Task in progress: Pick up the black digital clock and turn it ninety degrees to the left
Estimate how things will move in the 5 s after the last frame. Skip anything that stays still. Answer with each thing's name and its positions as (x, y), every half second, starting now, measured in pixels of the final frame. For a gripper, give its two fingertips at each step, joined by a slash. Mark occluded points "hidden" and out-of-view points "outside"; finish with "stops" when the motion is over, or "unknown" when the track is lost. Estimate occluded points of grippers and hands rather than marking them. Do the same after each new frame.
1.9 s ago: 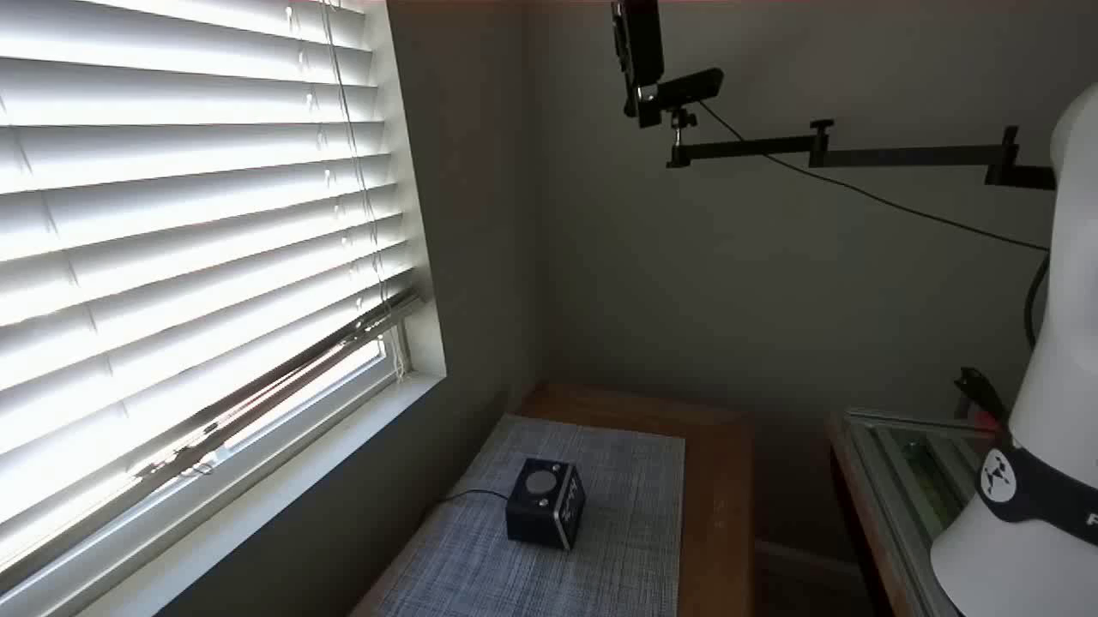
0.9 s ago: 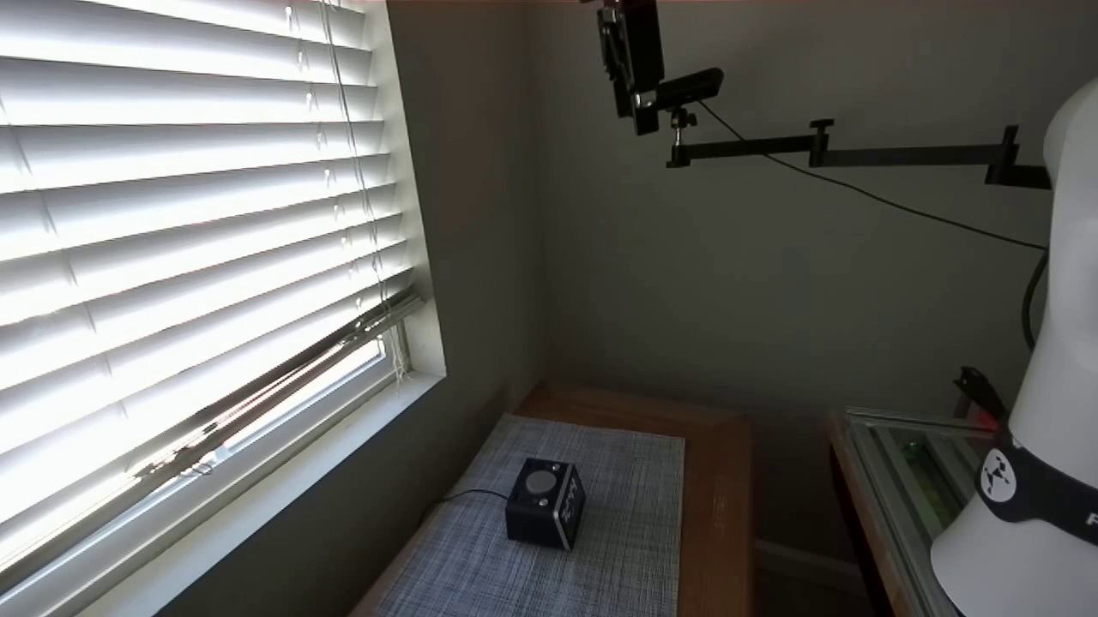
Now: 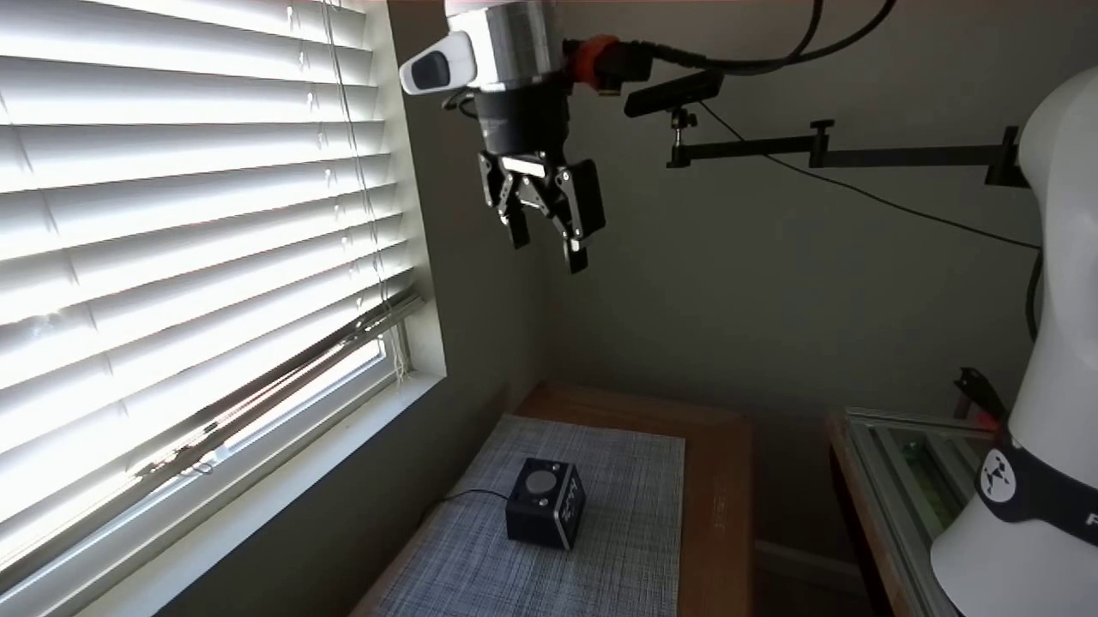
gripper: (522, 244)/(574, 267) (501, 327)/(568, 341) (517, 393)/(591, 391) (520, 396)/(593, 394) (520, 418)/(586, 425) (517, 443)/(581, 454) (518, 461)/(581, 473) (518, 466)/(579, 478) (515, 471)/(574, 484) stops

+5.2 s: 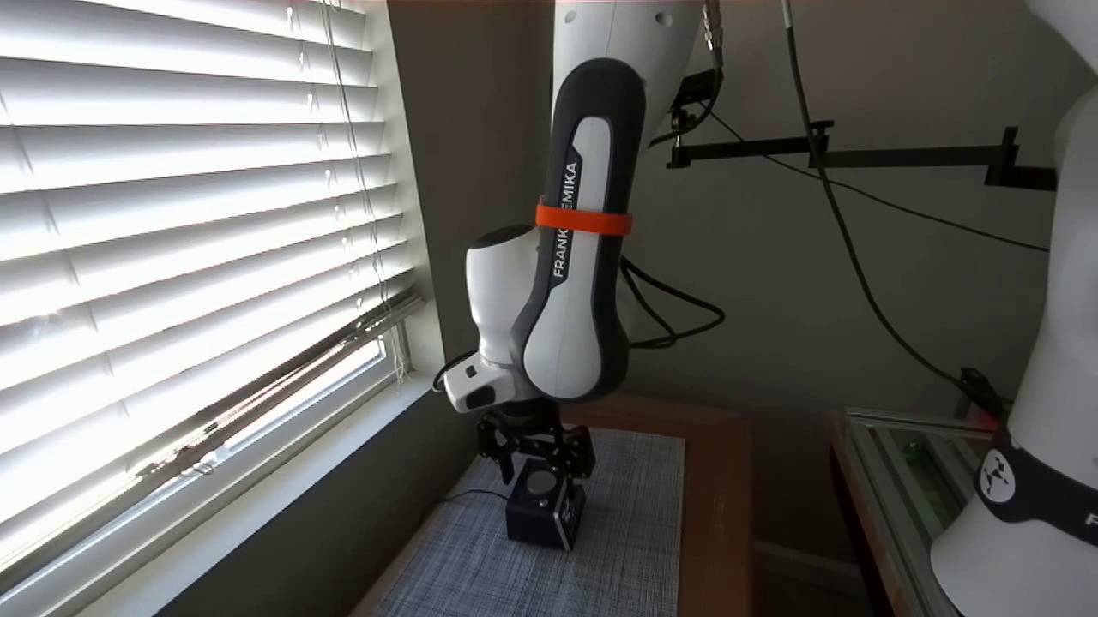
gripper: (511, 479)/(570, 492) (511, 481)/(570, 494) (516, 486)/(564, 496) (515, 485)/(563, 496) (515, 491)/(561, 505) (515, 472)/(555, 493) (516, 467)/(554, 489) (519, 465)/(551, 491) (525, 458)/(540, 492) (536, 453)/(537, 488) (544, 461)/(538, 498)

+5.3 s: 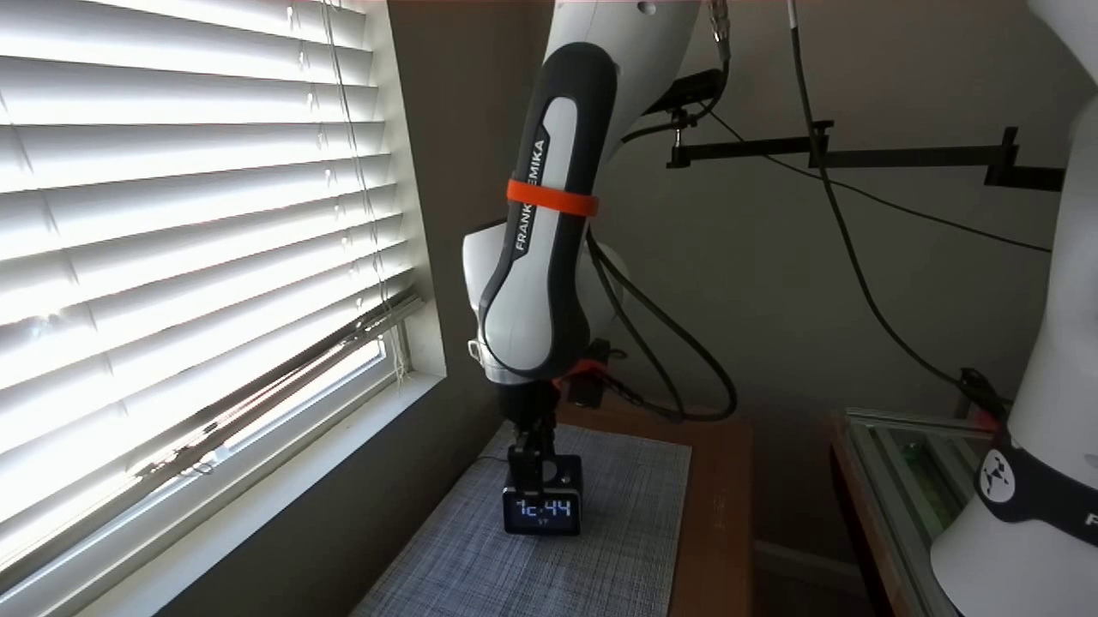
gripper: (548, 464)/(538, 501) (550, 466)/(536, 503) (552, 465)/(534, 502) (553, 466)/(532, 502) (553, 467)/(532, 502) (555, 460)/(528, 503) (544, 451)/(517, 493) (526, 415)/(498, 455) (523, 382)/(495, 420) (524, 365)/(496, 402) (525, 364)/(497, 402)

